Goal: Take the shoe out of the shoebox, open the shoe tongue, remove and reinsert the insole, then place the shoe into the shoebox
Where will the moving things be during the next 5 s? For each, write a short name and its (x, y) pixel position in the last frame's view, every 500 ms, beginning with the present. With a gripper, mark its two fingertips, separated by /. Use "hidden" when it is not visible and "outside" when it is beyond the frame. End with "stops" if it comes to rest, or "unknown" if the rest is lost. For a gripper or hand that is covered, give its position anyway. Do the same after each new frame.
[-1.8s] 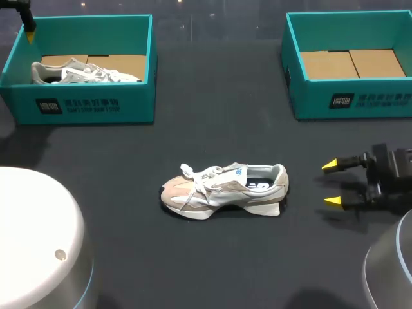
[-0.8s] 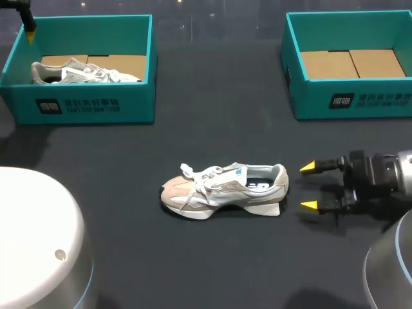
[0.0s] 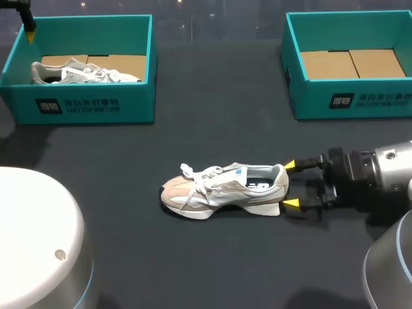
robot's left gripper: (28, 41)/outside (28, 41)/outside (28, 41)/outside (28, 41)/outside (28, 41)/outside (28, 41)/outside (33, 43)/outside (41, 57)/(3, 67) (57, 58)/(30, 75) (61, 60)/(54, 82) (79, 89)/(95, 111)
robot's right gripper: (284, 205)/(281, 175) (275, 204)/(273, 175) (270, 206)/(267, 177) (264, 206)/(261, 177) (263, 208)/(261, 180) stops

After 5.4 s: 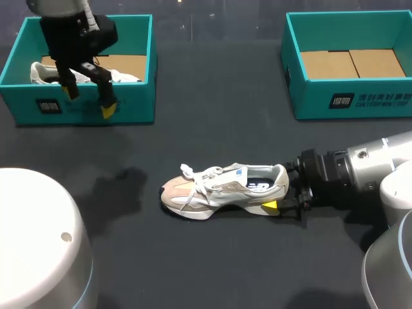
robot's left gripper: (79, 101)/(110, 116) (123, 133)/(165, 136) (160, 156)/(201, 153) (188, 155)/(228, 155) (208, 163)/(246, 165) (215, 169)/(250, 175) (214, 174)/(243, 182) (218, 175)/(233, 181) (221, 170)/(231, 174) (217, 168)/(219, 168) (183, 169)/(185, 169)

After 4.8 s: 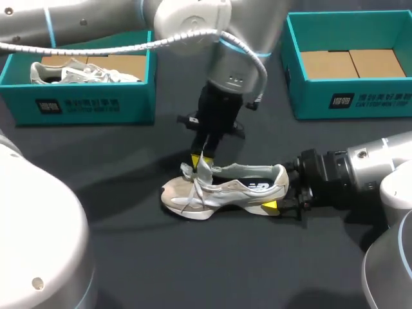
robot's left gripper: (198, 165)/(200, 166) (173, 178)/(174, 178) (156, 183)/(168, 184) (147, 177)/(172, 181) (170, 142)/(197, 147) (209, 142)/(216, 146) (227, 145)/(227, 145) (240, 155)/(240, 155) (244, 171)/(244, 171) (249, 177)/(249, 177) (250, 185)/(250, 185)

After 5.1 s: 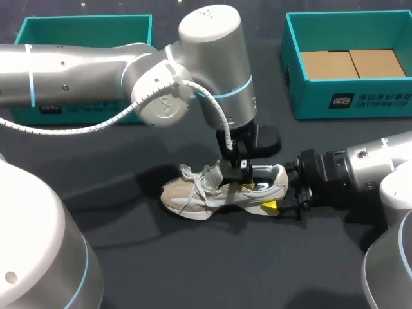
blue and black insole: (229, 189) (229, 189) (229, 189) (229, 188) (229, 186) (230, 183) (235, 179) (238, 177) (239, 178) (240, 178) (240, 174)
robot's left gripper: (249, 188)/(249, 188) (237, 194)/(237, 194) (235, 193)/(233, 203) (236, 189)/(236, 196) (235, 188)/(236, 189) (231, 183)/(231, 184) (242, 173)/(242, 173) (257, 161)/(258, 178) (254, 165)/(257, 189) (258, 171)/(260, 187) (263, 173)/(263, 176)

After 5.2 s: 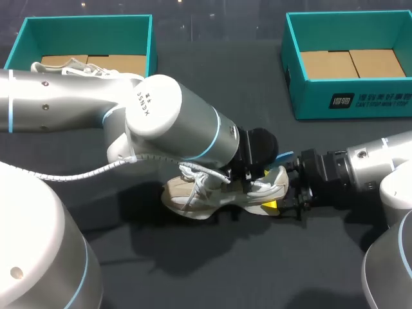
blue and black insole: (241, 173) (260, 161) (268, 149) (290, 105) (265, 89) (242, 77) (221, 74) (209, 86) (206, 92) stops
robot's left gripper: (264, 172)/(265, 173) (283, 157)/(283, 159) (289, 146)/(290, 148) (313, 94)/(314, 95) (286, 74)/(286, 76) (254, 53)/(254, 54) (234, 54)/(234, 55) (223, 70)/(223, 71) (219, 75)/(219, 76) stops
robot's right gripper: (263, 207)/(261, 182) (263, 207)/(261, 182) (263, 207)/(261, 182) (263, 207)/(261, 182) (263, 207)/(261, 182) (263, 207)/(261, 182) (263, 207)/(261, 182) (263, 207)/(261, 182) (263, 207)/(261, 182) (268, 210)/(266, 181) (274, 199)/(275, 172)

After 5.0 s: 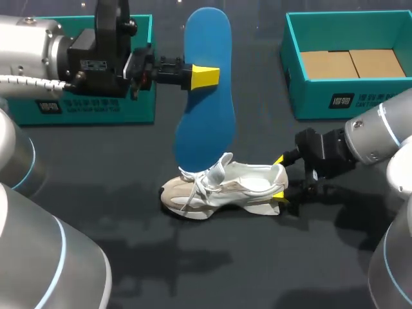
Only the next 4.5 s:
robot's right gripper: (274, 199)/(275, 172) (274, 199)/(276, 170) (267, 193)/(272, 166) (262, 189)/(267, 162) (252, 181)/(255, 153) (244, 177)/(246, 150) (240, 183)/(241, 157) (239, 186)/(238, 159) (239, 183)/(239, 174) (237, 178)/(237, 177)

